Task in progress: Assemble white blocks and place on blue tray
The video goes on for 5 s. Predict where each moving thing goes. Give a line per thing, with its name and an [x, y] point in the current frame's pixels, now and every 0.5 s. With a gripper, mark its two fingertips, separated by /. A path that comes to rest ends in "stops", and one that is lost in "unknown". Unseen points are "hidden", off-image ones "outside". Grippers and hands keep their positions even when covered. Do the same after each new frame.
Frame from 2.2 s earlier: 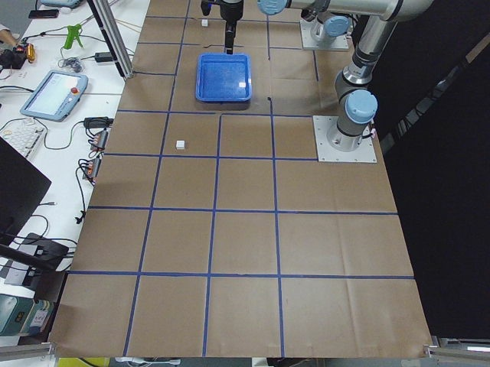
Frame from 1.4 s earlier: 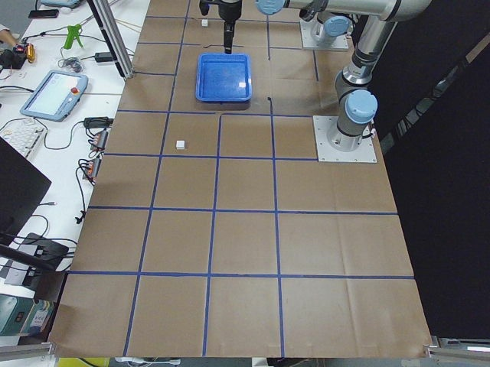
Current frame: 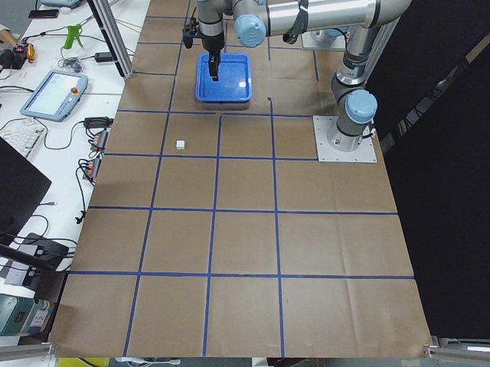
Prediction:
small white block: [181, 144] [181, 144] [181, 144] [181, 144] [181, 144] [182, 144] [186, 138] [193, 128] [199, 111] [207, 94] [219, 84]
robot's left gripper: [216, 81]/[218, 64] [193, 113]/[195, 96] [180, 136]/[184, 119] [180, 148]/[183, 131] [177, 153]/[180, 138] [178, 150]/[180, 143] [181, 146]/[182, 140] [190, 133]/[194, 128] [195, 113]/[202, 111] [204, 90]/[211, 91] [218, 83]/[224, 84]
robot's right gripper: outside outside outside outside outside outside [210, 7]/[195, 6] [211, 17]/[196, 16] [213, 22]/[198, 22] [214, 24]/[200, 24] [213, 25]/[202, 25]

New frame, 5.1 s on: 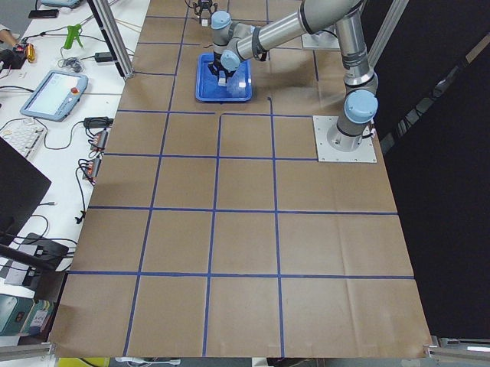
small white block: [204, 23] [204, 22] [203, 18] [202, 13] hidden hidden hidden hidden hidden [221, 68] [223, 72]
robot's left gripper: [220, 82]/[227, 83] [225, 80]/[231, 81] [225, 81]/[234, 81] [222, 79]/[236, 79] [217, 68]/[232, 67] [212, 49]/[227, 46] [210, 47]/[224, 42] [212, 49]/[225, 39] [219, 50]/[227, 37] [223, 48]/[225, 34] [226, 48]/[227, 33]
robot's right gripper: [213, 25]/[202, 25] [210, 25]/[203, 25] [208, 22]/[202, 22] [207, 13]/[202, 13] [211, 11]/[205, 11] [217, 19]/[211, 19] [218, 31]/[212, 31] [220, 50]/[214, 50] [223, 62]/[217, 62] [225, 71]/[219, 71] [227, 74]/[221, 74]

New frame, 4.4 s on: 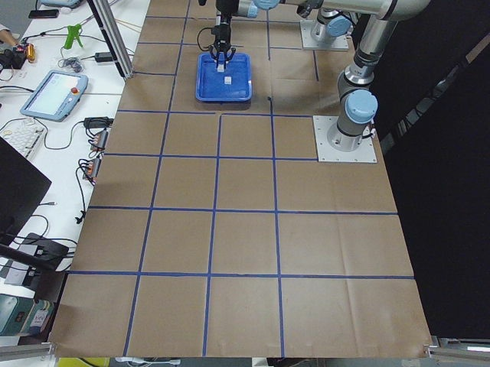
small white block: [220, 68] [223, 71] [224, 73] [226, 74] stops
robot's right gripper: [225, 71]/[219, 70] [227, 74]/[221, 74] [229, 76]/[223, 76] [230, 77]/[224, 76] [231, 77]/[224, 77] [232, 78]/[225, 77] [232, 78]/[226, 78] [233, 78]/[226, 78] [233, 78]/[226, 78] [233, 78]/[225, 78] [236, 77]/[222, 76]

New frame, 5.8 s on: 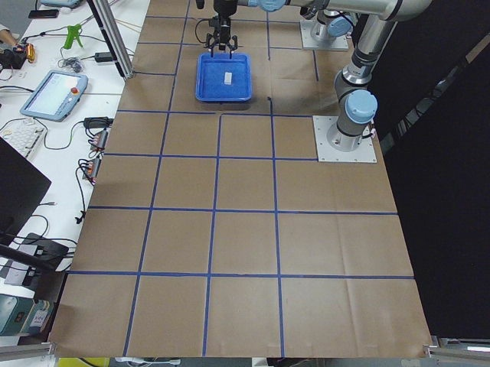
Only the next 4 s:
robot's right gripper: [231, 61]/[214, 60] [231, 40]/[216, 37] [234, 20]/[223, 14] outside outside outside outside outside outside

